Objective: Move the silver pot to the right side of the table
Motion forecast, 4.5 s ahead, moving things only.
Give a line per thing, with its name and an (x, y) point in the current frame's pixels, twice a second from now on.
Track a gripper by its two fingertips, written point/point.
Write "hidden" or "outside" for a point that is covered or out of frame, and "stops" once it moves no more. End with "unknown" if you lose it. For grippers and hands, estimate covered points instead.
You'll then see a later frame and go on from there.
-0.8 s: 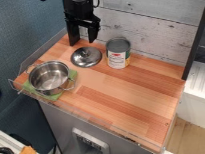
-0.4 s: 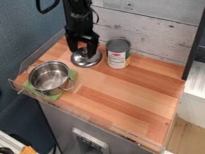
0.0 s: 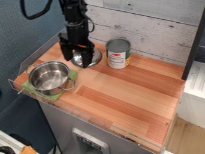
silver pot: (50, 78) (50, 78) (49, 79) (60, 70) (71, 60) (88, 61) (109, 69) (129, 77) (136, 81) (138, 83)
black robot gripper: (68, 60)/(85, 68) (59, 68)/(76, 76) (57, 75)/(72, 80) (71, 71)/(82, 73) (85, 67)/(91, 66) (103, 71)/(107, 69) (122, 81)/(127, 78) (142, 91)/(147, 88) (141, 84)/(152, 88) (135, 72)/(154, 86)

